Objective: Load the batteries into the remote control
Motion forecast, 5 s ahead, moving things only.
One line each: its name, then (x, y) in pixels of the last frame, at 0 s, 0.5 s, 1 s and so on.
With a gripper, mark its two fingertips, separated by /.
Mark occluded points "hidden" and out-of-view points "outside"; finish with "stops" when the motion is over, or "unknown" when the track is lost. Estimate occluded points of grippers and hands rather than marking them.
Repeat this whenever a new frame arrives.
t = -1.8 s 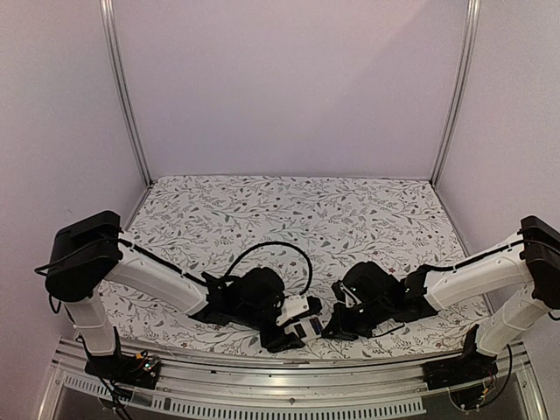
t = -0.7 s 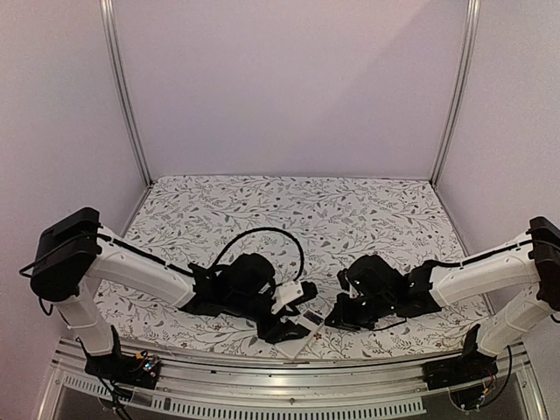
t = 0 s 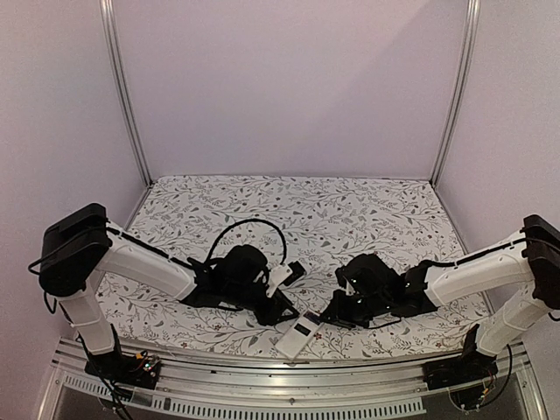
white remote control: (298, 334) (298, 334) (299, 335) (301, 336) (302, 337) (304, 337) (308, 337) stops
robot's right gripper: (321, 317)/(323, 318) (321, 317)/(323, 318) (322, 318)/(323, 319) (321, 319)/(322, 319) (318, 318)/(318, 318) (316, 316)/(316, 316) (315, 315)/(316, 315) (313, 314)/(314, 314) (312, 311)/(314, 312) stops

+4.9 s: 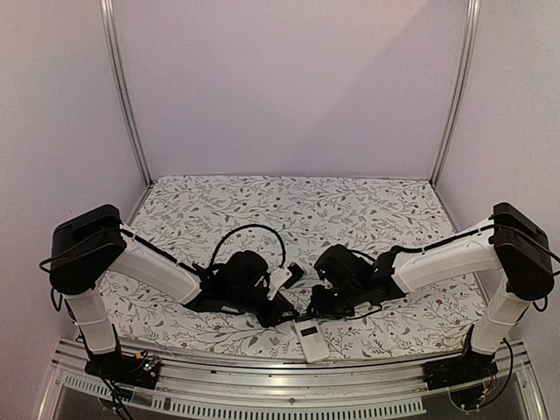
robot's left gripper: (293, 309)/(298, 316) (292, 310)/(297, 316) (293, 311)/(298, 317) (291, 304)/(298, 314) (281, 317)/(287, 333) (279, 324)/(284, 336) (282, 319)/(288, 331) stops

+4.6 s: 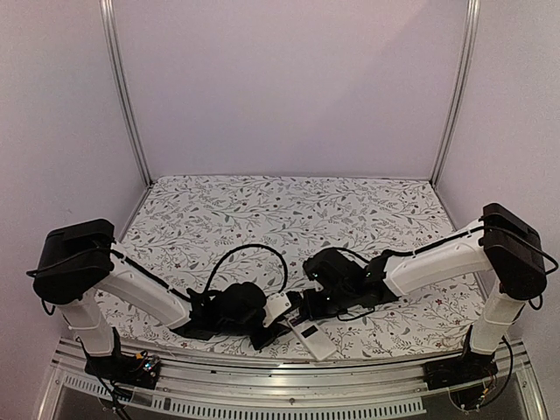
robot's right gripper: (300, 314)/(305, 313) (298, 316)/(308, 314) (300, 314)/(306, 313) (302, 318)/(310, 317) (301, 320)/(311, 318) (301, 314)/(308, 313) (303, 314)/(308, 314) (303, 313)/(307, 313) (302, 313)/(305, 312) (300, 313)/(306, 312) (302, 301)/(311, 300)

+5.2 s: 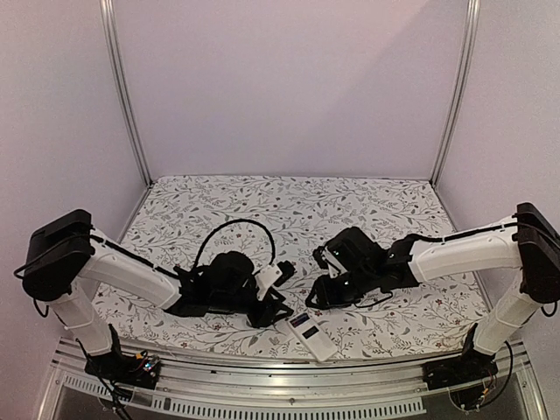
robot's left gripper: (285, 302)/(293, 314) (295, 308)/(302, 317) (293, 313)/(299, 321) (293, 313)/(299, 321) (294, 314)/(299, 321) (294, 314)/(300, 321) (294, 314)/(300, 321) (294, 314)/(300, 321) (294, 314)/(300, 321) (294, 314)/(300, 321) (289, 302)/(301, 320)
robot's right gripper: (307, 303)/(317, 303) (314, 314)/(321, 313) (309, 313)/(315, 312) (307, 316)/(310, 316) (306, 314)/(310, 314) (303, 310)/(305, 310) stops

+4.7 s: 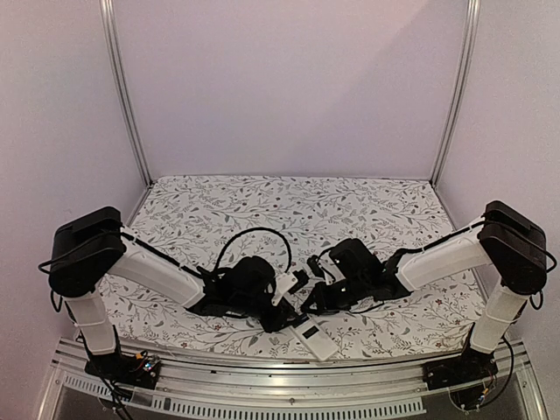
robot's left gripper: (293, 312)/(300, 322) (285, 300)/(297, 319) (272, 321)/(278, 333) (283, 322)/(288, 332) (285, 321)/(290, 332) (285, 321)/(290, 330) stops
robot's right gripper: (302, 310)/(304, 310) (303, 311)/(305, 311) (304, 309)/(308, 308) (304, 310)/(306, 309) (305, 312)/(306, 312) (304, 311)/(305, 311) (305, 312)/(307, 312) (304, 311)/(305, 310) (300, 314)/(300, 314) (297, 315)/(298, 315) (305, 302)/(317, 301)

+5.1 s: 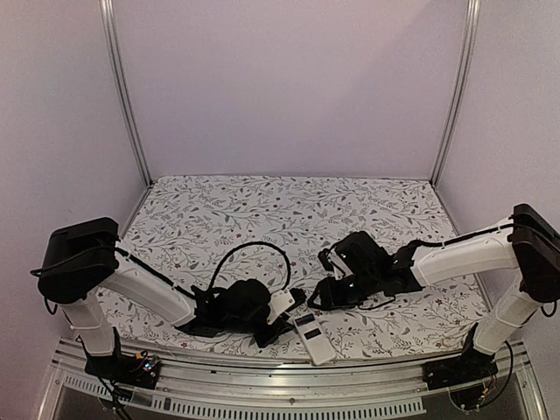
robot's left gripper: (287, 319)/(292, 328) (288, 319)/(293, 328) (289, 318)/(294, 327) (289, 319)/(294, 327) (290, 319)/(294, 327) (290, 319)/(294, 327) (286, 319)/(292, 331) (292, 312)/(297, 321) (295, 316)/(300, 324) stops
robot's right gripper: (309, 304)/(321, 304) (312, 317)/(319, 317) (309, 317)/(317, 317) (308, 314)/(315, 314) (309, 313)/(313, 313) (307, 312)/(311, 312) (305, 310)/(312, 310) (311, 305)/(315, 304) (310, 310)/(313, 309) (310, 312)/(311, 312) (307, 313)/(308, 313)

